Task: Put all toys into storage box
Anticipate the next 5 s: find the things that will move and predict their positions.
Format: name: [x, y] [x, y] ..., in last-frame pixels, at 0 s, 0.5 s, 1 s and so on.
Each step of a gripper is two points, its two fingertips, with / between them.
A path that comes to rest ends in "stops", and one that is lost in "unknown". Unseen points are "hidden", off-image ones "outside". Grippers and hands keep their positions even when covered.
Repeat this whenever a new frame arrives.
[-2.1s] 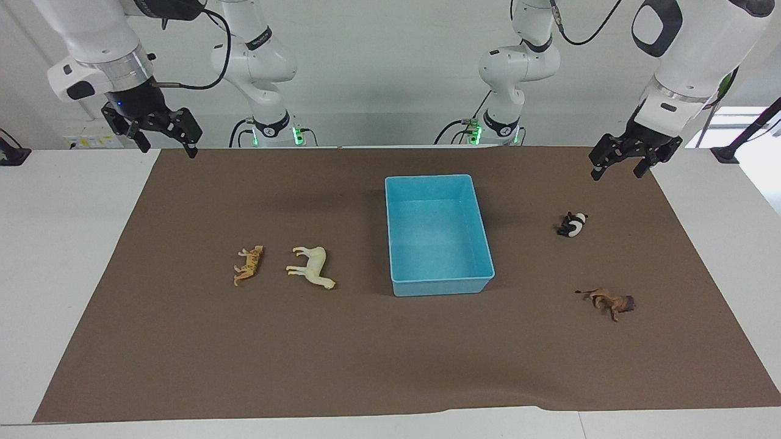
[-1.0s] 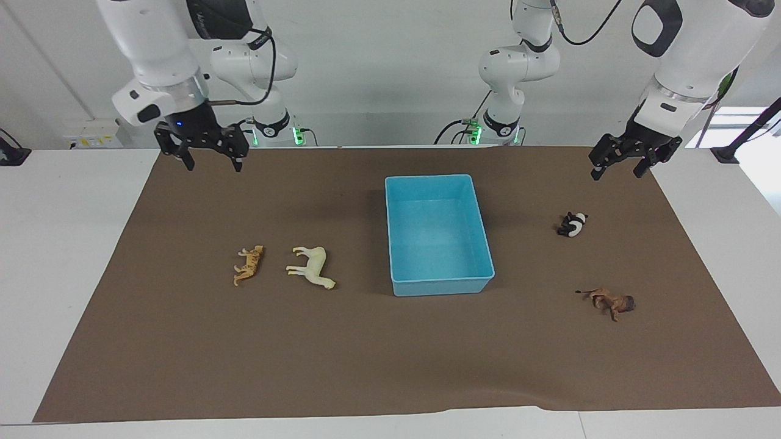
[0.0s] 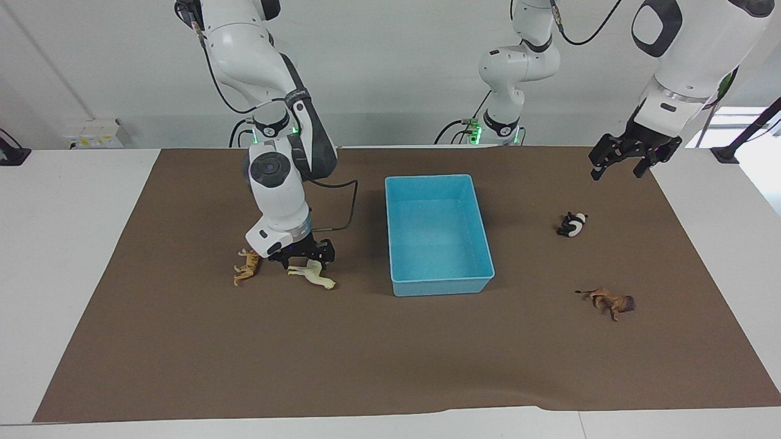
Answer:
cream toy horse: [312, 266] [312, 266] [313, 268] [317, 266] [354, 232] [435, 213] [433, 234] stops
black and white toy panda: [572, 224] [572, 224] [572, 224] [572, 224] [572, 224] [571, 225] [572, 227] [588, 226] [493, 211] [438, 219] [422, 224]
robot's left gripper: [598, 177]/[637, 174] [592, 179]/[631, 176] [583, 192]/[618, 191] [569, 214]/[601, 215] [560, 227]/[591, 230] [555, 227]/[585, 229] [563, 231]/[577, 232] [584, 230]/[599, 231] [481, 212]/[496, 210] [438, 216]/[458, 210] [555, 236]/[577, 220]
robot's right gripper: [288, 267]/[322, 267] [298, 265]/[331, 268] [304, 269]/[324, 271] [309, 268]/[323, 270] [342, 231]/[359, 232] [439, 204]/[454, 204] [425, 237]/[439, 238] [400, 225]/[435, 231] [311, 217]/[350, 226] [240, 255]/[277, 262] [235, 256]/[266, 263]

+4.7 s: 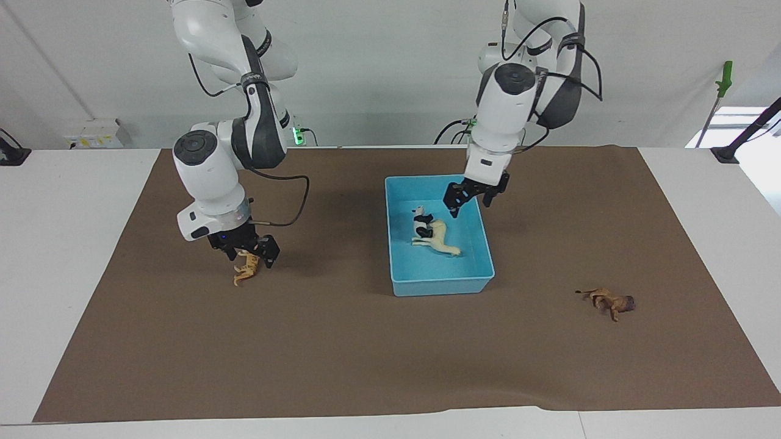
orange toy tiger: [249, 265] [249, 265] [249, 266] [251, 265] [261, 256] [327, 223] [403, 228] [438, 240] [443, 244] stops
brown toy lion: [611, 302] [611, 302] [611, 302] [611, 302] [611, 302] [611, 302] [613, 302] [616, 303] [606, 289] [535, 251] [464, 223]
robot's left gripper: [457, 217]/[485, 207] [603, 253]/[618, 235] [627, 288]/[642, 269] [622, 304]/[631, 283] [607, 304]/[617, 282] [601, 302]/[611, 282] [606, 301]/[611, 288] [608, 300]/[611, 292] [614, 295]/[617, 287] [534, 257]/[540, 249] [440, 208]/[448, 202]
robot's right gripper: [235, 259]/[268, 265] [232, 257]/[263, 264] [235, 264]/[265, 270] [250, 269]/[261, 272] [252, 261]/[264, 264] [316, 223]/[330, 226] [409, 218]/[423, 220] [435, 239]/[450, 242] [412, 227]/[446, 235] [324, 210]/[365, 219] [177, 210]/[224, 213]

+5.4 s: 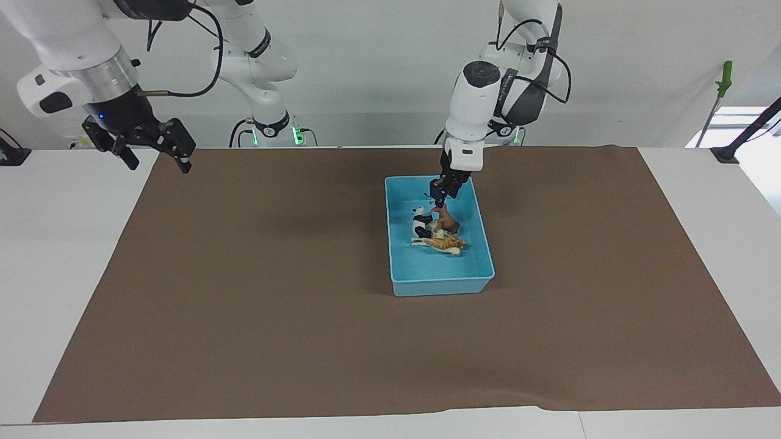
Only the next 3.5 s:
robot's left gripper: [439, 207]/[450, 198] [463, 207]/[485, 192] [548, 193]/[580, 183] [573, 187]/[609, 181] [567, 180]/[606, 178] stops
robot's right gripper: [137, 166]/[186, 169] [142, 134]/[189, 137] [133, 145]/[178, 150] [145, 149]/[190, 152] [149, 143]/[194, 147] stops

